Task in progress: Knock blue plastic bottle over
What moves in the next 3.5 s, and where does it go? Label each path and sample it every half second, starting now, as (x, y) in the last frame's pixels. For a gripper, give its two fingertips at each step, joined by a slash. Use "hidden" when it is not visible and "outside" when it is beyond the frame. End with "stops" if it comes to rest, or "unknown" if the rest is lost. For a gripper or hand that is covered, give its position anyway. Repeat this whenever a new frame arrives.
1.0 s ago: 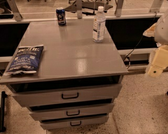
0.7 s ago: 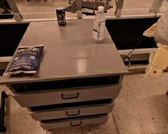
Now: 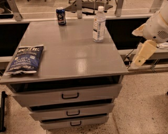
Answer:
clear plastic water bottle: (99, 26) (99, 26) (99, 26) (99, 26) (99, 26) (83, 31) (70, 41) (67, 45)
robot gripper: (134, 67)/(133, 33) (120, 55)/(123, 29) (110, 46)/(115, 25) (102, 39)/(107, 22) (94, 32)/(100, 19) (85, 35)/(91, 21) (85, 36)/(91, 21) (88, 35)/(94, 20)

